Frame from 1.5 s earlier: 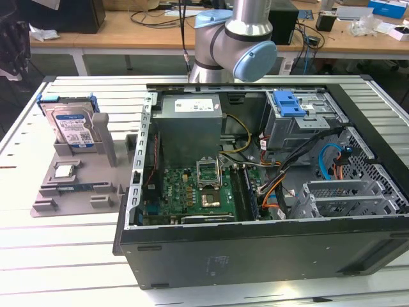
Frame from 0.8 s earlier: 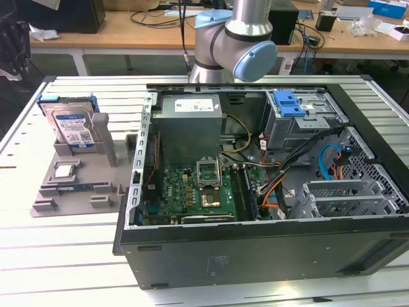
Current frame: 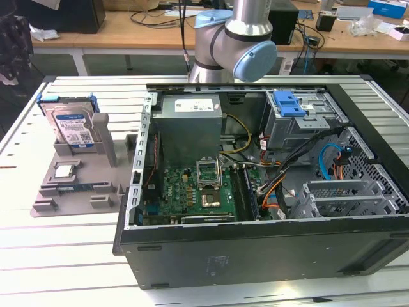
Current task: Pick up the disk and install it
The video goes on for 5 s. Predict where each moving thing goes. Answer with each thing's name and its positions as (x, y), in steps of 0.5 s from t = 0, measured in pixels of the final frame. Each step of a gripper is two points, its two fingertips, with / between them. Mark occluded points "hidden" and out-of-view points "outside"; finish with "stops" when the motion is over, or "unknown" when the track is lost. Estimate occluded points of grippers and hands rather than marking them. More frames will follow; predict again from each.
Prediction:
black two-finger gripper: (19, 93)/(30, 82) (22, 91)/(33, 80) (25, 89)/(36, 78) (29, 86)/(40, 75) (36, 86)/(45, 75) (38, 86)/(47, 75) (40, 86)/(49, 75) (42, 87)/(51, 76) (45, 88)/(53, 77) (47, 91)/(55, 80) (48, 95)/(56, 83)

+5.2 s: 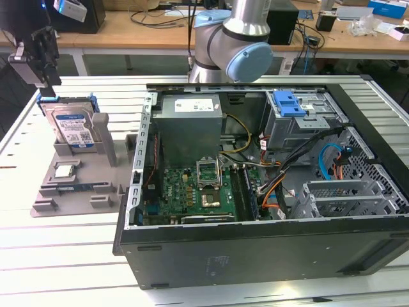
black two-finger gripper: (49, 97)/(56, 84) (50, 100)/(57, 87) (51, 103)/(59, 90) (53, 107)/(60, 94) (55, 110)/(61, 98) (56, 114)/(63, 102) (57, 117)/(64, 104) (59, 120)/(65, 107) stops

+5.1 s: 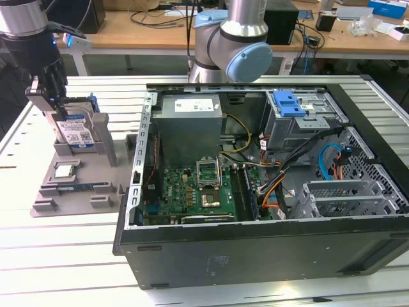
hard drive in blue caddy: (73, 123) (73, 123) (73, 123) (73, 123) (73, 123) (73, 123) (73, 123) (73, 123) (73, 122) (72, 118) (70, 116)
black two-finger gripper: (59, 120)/(65, 107) (59, 120)/(64, 108) (58, 120)/(64, 108) (57, 120)/(63, 108) (58, 120)/(61, 112) (58, 120)/(61, 112) (58, 120)/(61, 112) (58, 120)/(61, 112) (57, 118)/(61, 110) (56, 114)/(59, 107) (54, 111)/(57, 103)

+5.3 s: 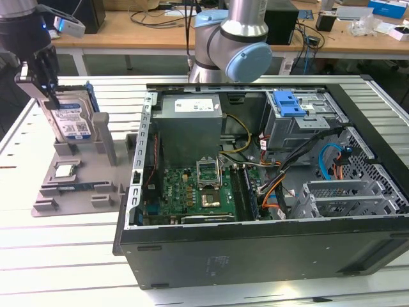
hard drive in blue caddy: (70, 114) (69, 111) (67, 109) (66, 105) (64, 102) (63, 99) (62, 96) (61, 93) (60, 90) (58, 87) (57, 84)
black two-finger gripper: (53, 109)/(56, 101) (51, 106)/(55, 98) (49, 103)/(53, 95) (47, 98)/(51, 90) (46, 94)/(49, 87) (44, 91)/(48, 83) (43, 88)/(46, 80) (41, 85)/(45, 77) (40, 82)/(43, 74) (38, 79)/(42, 71) (36, 75)/(40, 68)

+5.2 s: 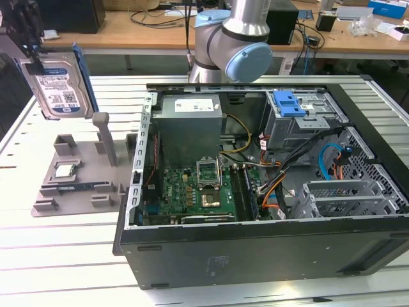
hard drive in blue caddy: (57, 83) (56, 80) (55, 78) (54, 75) (52, 71) (51, 66) (49, 62) (47, 55) (45, 47) (43, 40) (40, 33)
black two-finger gripper: (36, 74)/(40, 67) (34, 71)/(38, 64) (33, 68)/(37, 61) (31, 65)/(35, 58) (29, 60)/(33, 53) (27, 56)/(31, 49) (25, 51)/(29, 44) (21, 43)/(26, 36) (17, 33)/(22, 27) (13, 25)/(18, 18) (9, 16)/(14, 11)

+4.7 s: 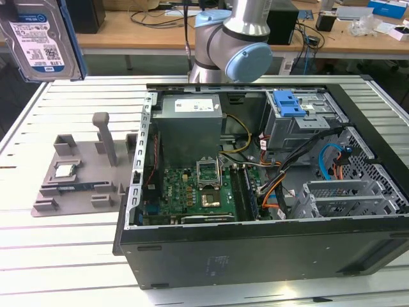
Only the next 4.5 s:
hard drive in blue caddy: (42, 37) (39, 30) (36, 24) (34, 17) (35, 17) (44, 17) (60, 17) (71, 17) (80, 17) (85, 17)
black two-finger gripper: (11, 21)/(16, 15) (7, 13)/(12, 9) (3, 4)/(9, 2) outside outside outside outside outside outside outside

